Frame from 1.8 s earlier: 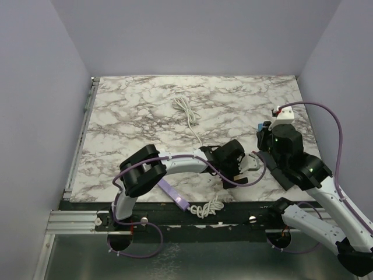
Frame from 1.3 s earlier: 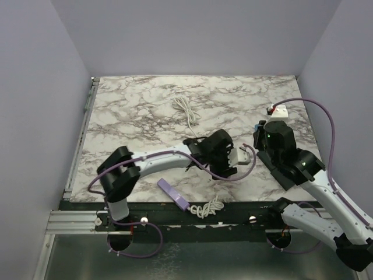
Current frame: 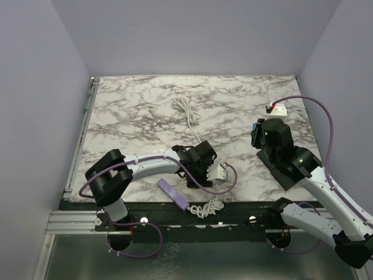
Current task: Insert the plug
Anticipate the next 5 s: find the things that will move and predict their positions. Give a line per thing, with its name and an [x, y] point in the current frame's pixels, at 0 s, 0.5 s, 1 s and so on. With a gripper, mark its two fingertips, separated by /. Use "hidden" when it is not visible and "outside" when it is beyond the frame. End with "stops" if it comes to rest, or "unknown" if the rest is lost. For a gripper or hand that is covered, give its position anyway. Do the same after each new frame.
beige cube socket: hidden hidden hidden [190, 178] [192, 179] [196, 164] [202, 139] [196, 141] [200, 150] [207, 145] [206, 144]
blue plug adapter: [256, 127] [257, 127] [257, 128] [258, 128] [258, 129] [255, 123] [248, 114] [246, 122] [245, 135] [249, 137] [248, 145]
robot's left gripper: [199, 176]/[198, 187] [198, 176]/[196, 193] [200, 179]/[198, 192] [197, 178]/[193, 193] [197, 179]/[193, 190] [210, 165]/[206, 178] [211, 131]/[210, 150] [195, 119]/[197, 145] [213, 142]/[207, 165] [225, 128]/[219, 153] [223, 141]/[215, 164]
robot's right gripper: [255, 132]/[258, 132] [255, 132]/[258, 132] [255, 133]/[259, 133] [256, 133]/[260, 133] [257, 133]/[260, 133] [256, 129]/[260, 129] [245, 115]/[248, 114] [228, 114]/[230, 112] [237, 138]/[237, 133] [240, 133]/[241, 129] [241, 150]/[242, 144]

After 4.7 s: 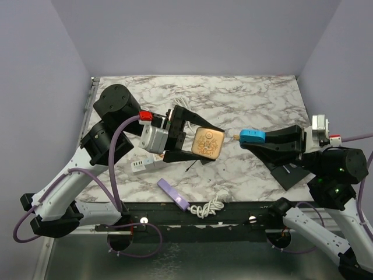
beige cube socket: [207, 143] [204, 135] [200, 113] [199, 127] [201, 131] [202, 127] [203, 124] stops
blue plug adapter: [251, 137] [241, 139] [223, 125] [227, 132] [232, 134] [231, 132] [230, 133] [228, 133] stops
robot's left gripper: [223, 132]/[216, 156] [225, 138]/[218, 159] [209, 108]/[207, 120] [208, 128]/[201, 140] [211, 130]/[204, 142] [212, 126]/[205, 139] [213, 122]/[206, 136] stops
robot's right gripper: [242, 139]/[243, 134] [237, 149]/[237, 143] [218, 128]/[220, 124] [220, 135]/[221, 132] [225, 134]/[226, 131] [224, 132]/[225, 129] [223, 133]/[224, 129] [220, 133]/[221, 130] [223, 134]/[223, 130] [220, 133]/[221, 130] [220, 132]/[220, 129]

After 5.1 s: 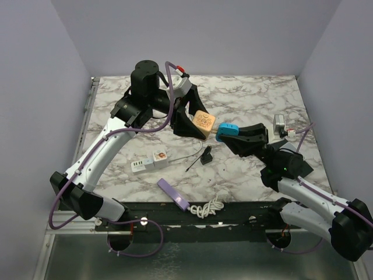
robot's left gripper: [213, 122]/[206, 136] [213, 122]/[206, 136] [213, 122]/[206, 136] [213, 122]/[206, 136] [213, 121]/[206, 136] [213, 121]/[206, 136] [214, 120]/[207, 134] [214, 117]/[209, 131] [213, 112]/[211, 126] [211, 119]/[206, 134] [212, 117]/[207, 131]

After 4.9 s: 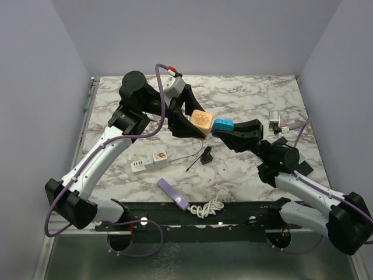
beige cube socket: [201, 123] [202, 119] [201, 117] [201, 115] [199, 111] [196, 107] [195, 105] [197, 105] [198, 113] [200, 119] [199, 122]
blue plug adapter: [222, 127] [231, 127] [230, 125] [227, 123] [225, 122] [221, 117] [217, 113] [213, 110] [211, 109] [210, 112] [216, 114]
robot's left gripper: [211, 119]/[206, 134] [211, 114]/[208, 129] [211, 115]/[208, 130] [210, 111]/[209, 126] [206, 102]/[208, 118] [195, 99]/[204, 113] [189, 97]/[199, 111] [196, 94]/[205, 110] [200, 101]/[206, 118] [203, 111]/[207, 128] [203, 112]/[207, 129]
robot's right gripper: [215, 129]/[215, 126] [225, 129]/[226, 125] [219, 123]/[221, 119] [220, 119]/[221, 116] [220, 124]/[221, 121] [213, 118]/[214, 116] [213, 116]/[214, 114] [207, 111]/[208, 110] [204, 112]/[206, 111] [203, 115]/[205, 114] [210, 117]/[211, 116]

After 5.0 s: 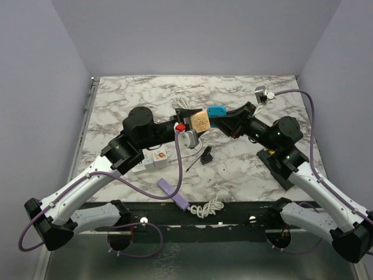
beige cube socket: [199, 122] [201, 122] [204, 121] [210, 132] [215, 138] [216, 135] [216, 134] [215, 131] stops
blue plug adapter: [216, 114] [224, 120] [233, 125] [245, 140] [252, 148] [254, 145] [250, 140] [247, 138] [247, 138] [244, 136] [243, 136]
robot's left gripper: [203, 112]/[207, 129] [203, 113]/[206, 130] [210, 113]/[214, 131] [229, 128]/[223, 143] [230, 133]/[220, 152] [231, 131]/[222, 149] [230, 128]/[222, 145] [229, 126]/[221, 143] stops
robot's right gripper: [210, 117]/[211, 116] [216, 121]/[217, 119] [226, 128]/[228, 125] [239, 146]/[240, 142] [247, 151]/[248, 145] [243, 144]/[244, 139] [241, 140]/[241, 136] [238, 139]/[238, 134] [238, 139]/[238, 134] [235, 137]/[235, 132] [235, 136]/[234, 132]

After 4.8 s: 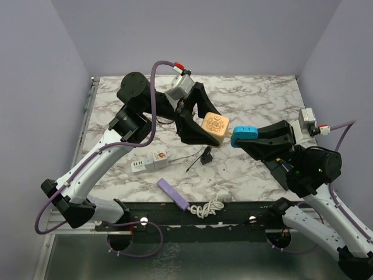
beige cube socket: [214, 129] [214, 129] [214, 128] [213, 127] [213, 126] [213, 124] [212, 119] [212, 113] [210, 109] [208, 107] [204, 103]
blue plug adapter: [244, 136] [243, 135] [242, 134] [241, 132] [240, 130] [239, 127] [238, 123] [236, 118] [234, 117] [231, 115] [227, 112]
robot's left gripper: [228, 123]/[220, 141] [228, 123]/[220, 141] [227, 122]/[220, 140] [227, 121]/[220, 139] [227, 120]/[220, 138] [226, 120]/[219, 137] [226, 113]/[221, 131] [224, 106]/[221, 123] [223, 103]/[221, 121] [221, 100]/[220, 118] [220, 93]/[219, 112]
robot's right gripper: [235, 137]/[235, 132] [234, 136]/[234, 131] [233, 134]/[233, 130] [232, 133]/[232, 128] [231, 131]/[231, 126] [229, 129]/[229, 124] [228, 125]/[228, 121] [226, 120]/[226, 116] [224, 120]/[224, 116] [219, 118]/[219, 114] [214, 116]/[214, 112]

